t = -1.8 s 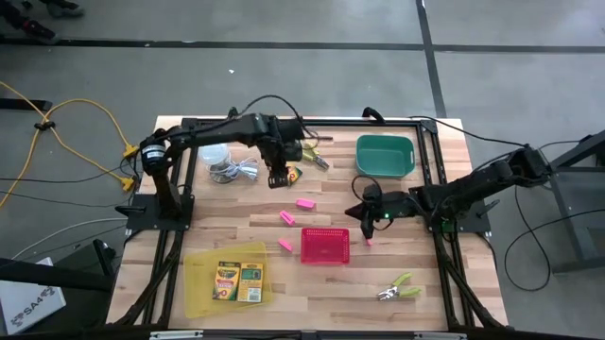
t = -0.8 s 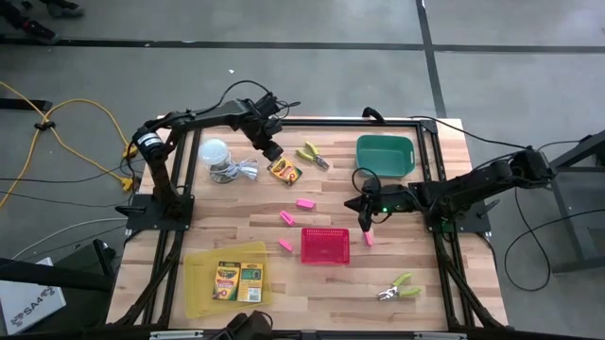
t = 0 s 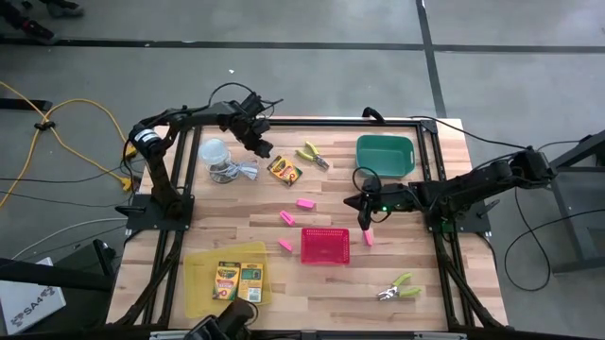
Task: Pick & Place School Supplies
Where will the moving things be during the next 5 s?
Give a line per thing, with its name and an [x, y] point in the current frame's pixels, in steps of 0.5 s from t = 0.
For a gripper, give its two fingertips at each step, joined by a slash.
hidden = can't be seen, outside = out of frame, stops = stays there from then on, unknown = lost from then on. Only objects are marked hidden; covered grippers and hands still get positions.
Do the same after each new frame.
robot's left gripper: [265, 152]/[269, 155] [270, 163]/[273, 165] [271, 163]/[274, 165] [272, 163]/[275, 165] [273, 164]/[276, 166] [276, 166]/[279, 168] [278, 167]/[281, 169] [279, 167]/[282, 169] stops
robot's right gripper: [344, 201]/[344, 201] [343, 200]/[343, 200] [322, 193]/[322, 193] [303, 186]/[303, 186] [303, 181]/[303, 181] [307, 182]/[307, 182] [307, 183]/[307, 183] stops

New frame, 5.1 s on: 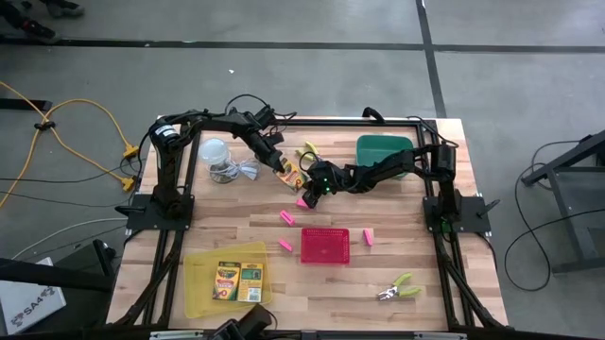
yellow crayon box: [290, 175] [291, 174] [291, 174] [289, 165] [286, 155] [281, 146] [264, 169] [241, 208] [232, 245] [229, 269] [227, 278]
robot's left gripper: [282, 170]/[284, 171] [284, 171]/[286, 172] [285, 171]/[286, 171] [284, 167]/[285, 167] [283, 156]/[284, 156] [273, 144]/[273, 144] [255, 164]/[255, 165] [232, 204]/[232, 205] [226, 240]/[226, 241] [227, 259]/[226, 260] [223, 271]/[223, 272]

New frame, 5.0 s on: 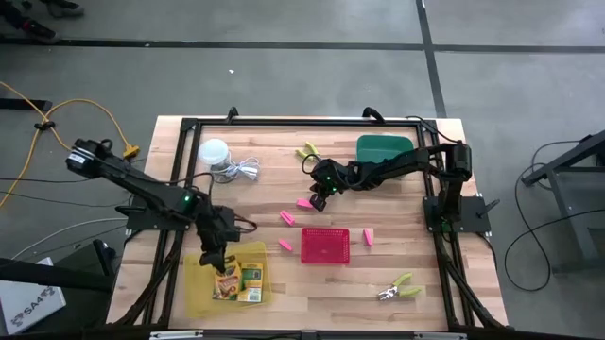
yellow crayon box: [227, 278] [225, 282] [224, 285] stops
robot's left gripper: [223, 271]/[223, 272] [218, 278]/[218, 280] [219, 279]/[218, 282] [213, 282]/[213, 286] [217, 277]/[216, 280] [218, 275]/[217, 278] [220, 273]/[220, 275] [230, 262]/[230, 264] [253, 229]/[252, 229] [264, 214]/[260, 215] [274, 178]/[271, 181]

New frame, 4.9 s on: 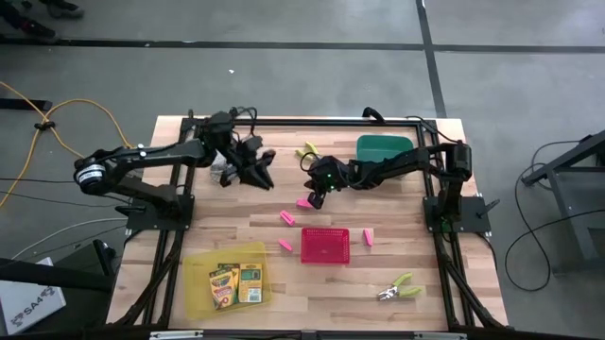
robot's left gripper: [273, 187]/[269, 189] [274, 150]/[272, 153] [274, 134]/[275, 138] [280, 142]/[281, 146] [281, 147]/[281, 151] [283, 156]/[283, 160] [283, 156]/[283, 160] [283, 156]/[283, 160] [283, 156]/[283, 160] [283, 158]/[283, 161] [284, 163]/[284, 167]
robot's right gripper: [305, 185]/[305, 185] [305, 165]/[305, 165] [310, 150]/[310, 150] [314, 143]/[314, 143] [308, 151]/[308, 151] [306, 158]/[306, 158] [303, 151]/[303, 151] [304, 156]/[305, 154] stops

